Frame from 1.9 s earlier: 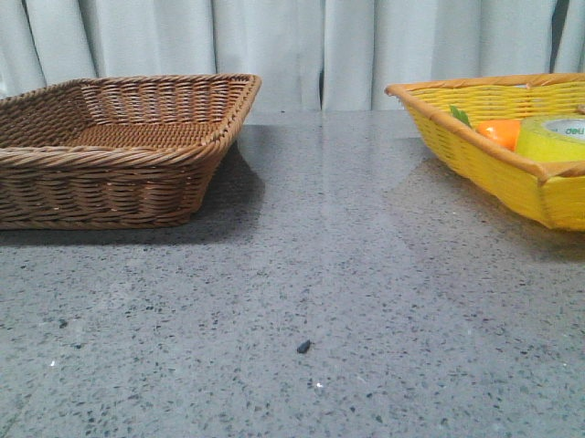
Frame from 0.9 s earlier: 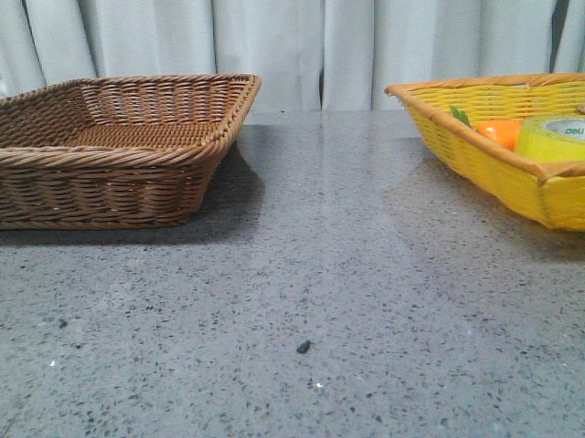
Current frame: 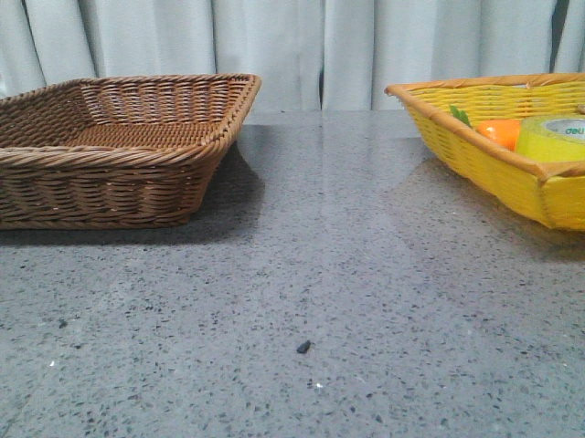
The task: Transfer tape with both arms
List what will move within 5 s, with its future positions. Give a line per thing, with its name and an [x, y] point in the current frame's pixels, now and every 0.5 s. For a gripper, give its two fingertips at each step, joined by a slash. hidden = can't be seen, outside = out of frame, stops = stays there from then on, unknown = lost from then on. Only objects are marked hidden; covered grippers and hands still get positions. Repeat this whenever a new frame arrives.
yellow tape roll: [578, 154] [578, 154] [578, 154] [578, 154] [578, 154] [578, 154] [580, 157] [578, 132] [470, 30] [391, 81] [350, 158]
robot's right gripper: outside outside outside outside outside [568, 148]/outside [549, 197]/[572, 194] [554, 180]/[570, 178] [438, 22]/[453, 23] [323, 131]/[338, 129] [314, 187]/[328, 183]

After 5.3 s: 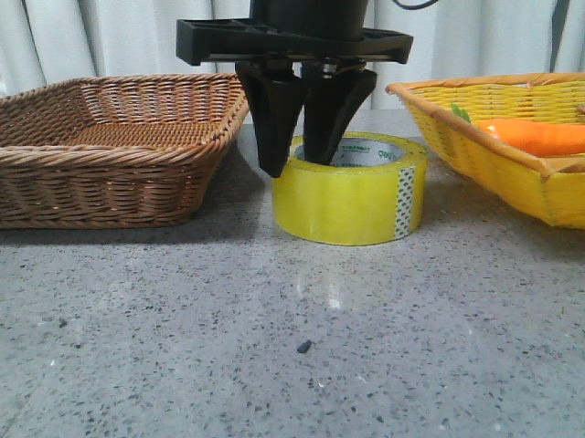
yellow tape roll: [348, 189] [348, 189] [348, 189] [348, 189] [348, 189] [348, 189] [343, 188] [337, 178] [310, 70] [216, 39] [114, 97]
robot's left gripper: outside outside outside outside [397, 75]/[461, 71] [406, 169]/[456, 184] [394, 204]/[438, 227] [408, 212]/[424, 220] [415, 102]/[431, 107] [244, 33]/[257, 36] [194, 132]/[206, 135]
robot's right gripper: [311, 191]/[340, 183] [339, 36]/[354, 35] outside stops

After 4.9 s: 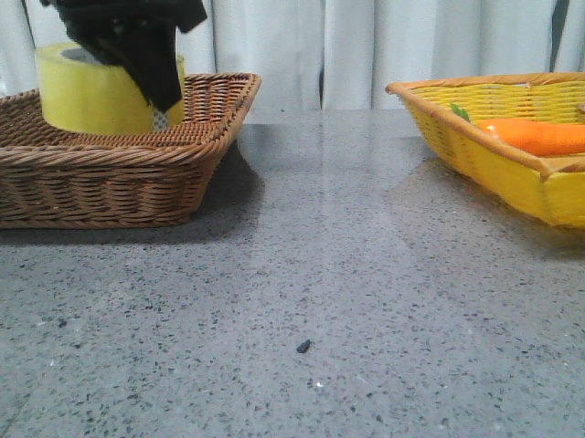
yellow tape roll: [112, 89] [123, 127] [125, 136] stops
robot's left gripper: [189, 120]/[201, 123] [194, 147]/[212, 152] [181, 58]/[211, 59] outside outside outside outside outside stops

